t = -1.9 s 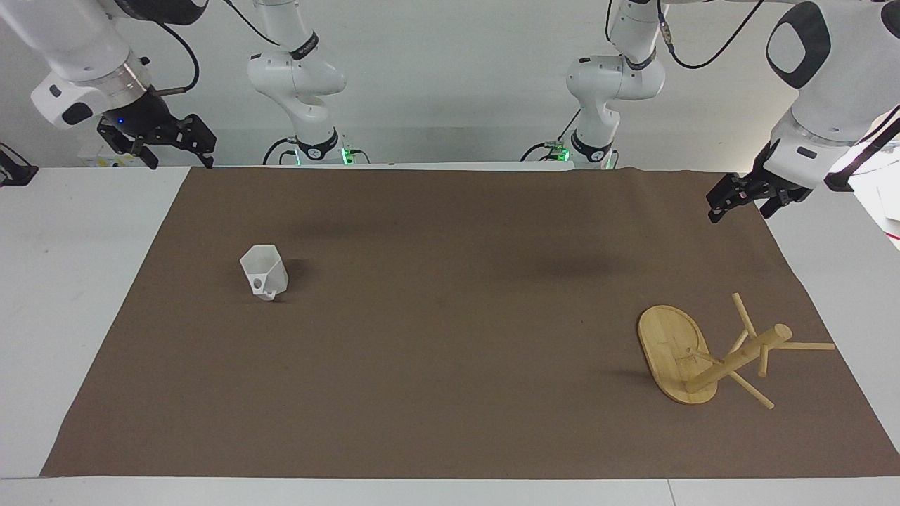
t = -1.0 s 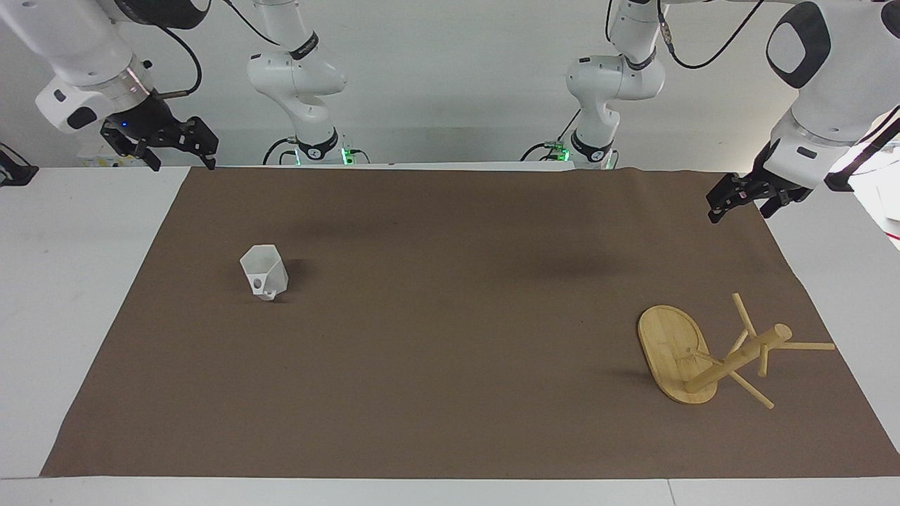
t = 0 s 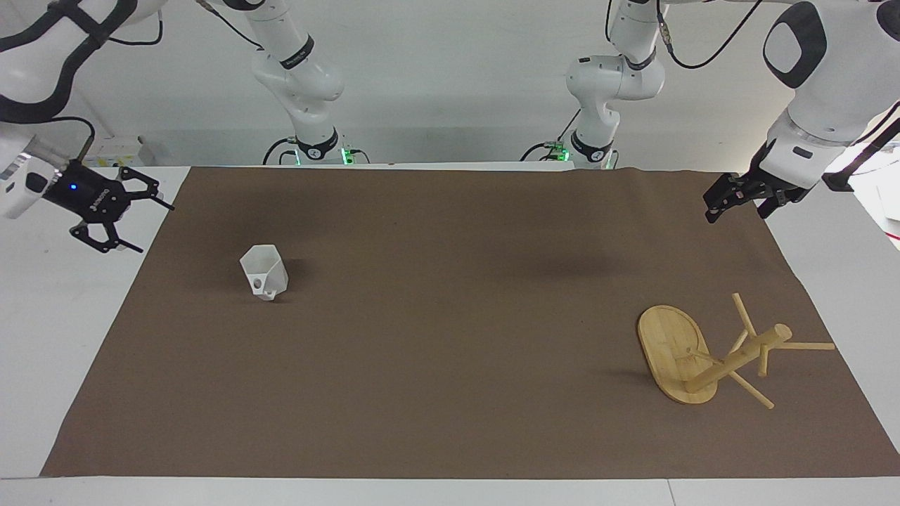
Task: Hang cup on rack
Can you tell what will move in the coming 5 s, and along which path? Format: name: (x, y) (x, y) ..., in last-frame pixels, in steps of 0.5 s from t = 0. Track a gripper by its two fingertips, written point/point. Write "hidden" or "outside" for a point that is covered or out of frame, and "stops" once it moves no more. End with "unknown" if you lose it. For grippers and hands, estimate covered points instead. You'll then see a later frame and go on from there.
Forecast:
white faceted cup: (264, 271) (264, 271) (264, 271) (264, 271) (264, 271) (264, 271) (266, 271) (287, 272) (360, 274) (432, 273) (482, 273)
robot's left gripper: (713, 218)/(762, 213) (706, 218)/(755, 214) (704, 218)/(754, 214) (702, 219)/(751, 215) (703, 218)/(751, 214) (701, 218)/(749, 214) (699, 216)/(747, 212) (697, 216)/(745, 212) (673, 230)/(720, 225) (571, 233)/(613, 224) (513, 261)/(552, 248)
robot's right gripper: (145, 251)/(173, 212) (208, 274)/(223, 238) (238, 289)/(250, 257) (251, 290)/(262, 259) (260, 292)/(269, 260) (265, 292)/(273, 261) (277, 293)/(284, 261) (303, 289)/(304, 264) (384, 298)/(384, 269) (449, 305)/(453, 274) (486, 296)/(491, 266)

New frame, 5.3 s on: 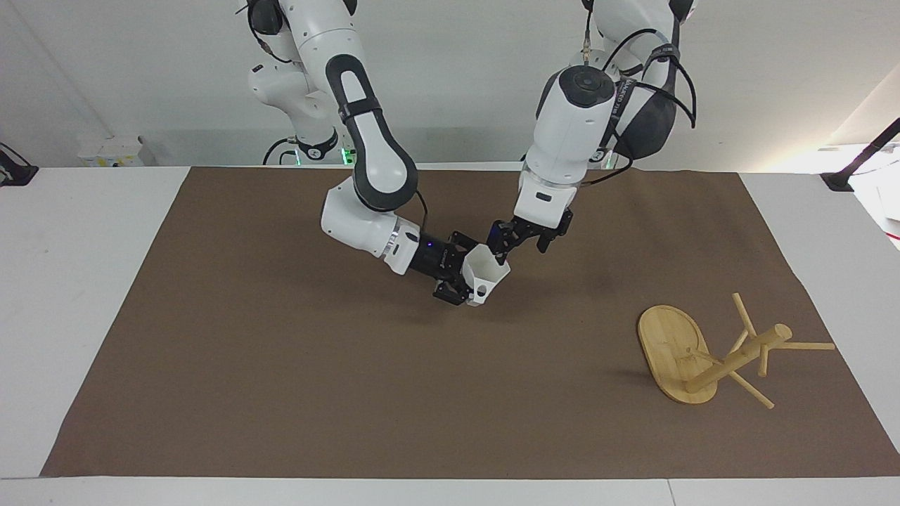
white faceted cup: (485, 274) (487, 275) (486, 275) (507, 287) (541, 304) (603, 293) (639, 313) (666, 345) (673, 348) (690, 358) (693, 368)
robot's left gripper: (502, 263)/(540, 251) (486, 268)/(517, 259) (500, 273)/(502, 272) (502, 274)/(504, 273) (560, 297)/(562, 296) (620, 283)/(621, 283) (654, 302)/(655, 302) (678, 331)/(678, 331) (694, 334)/(695, 333) (717, 338)/(725, 330) (714, 288)/(735, 272)
robot's right gripper: (487, 297)/(493, 268) (488, 297)/(494, 268) (486, 298)/(494, 268) (469, 288)/(480, 252) (378, 304)/(387, 269) (278, 311)/(292, 277) (203, 281)/(228, 243) (171, 208)/(216, 175) (166, 175)/(216, 162) (157, 163)/(207, 161) (160, 162)/(210, 160)

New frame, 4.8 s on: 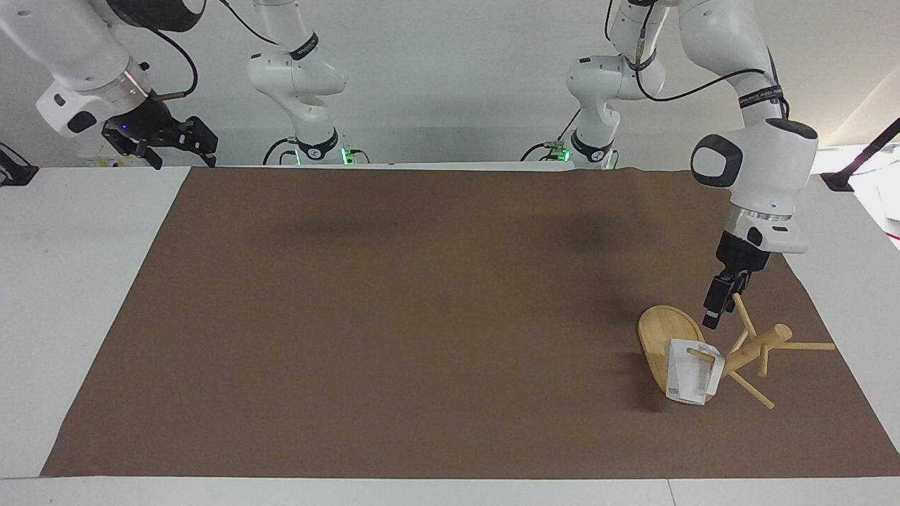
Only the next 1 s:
robot's left gripper: (714, 328)/(728, 313) (710, 242)/(743, 227) (686, 197)/(729, 190)

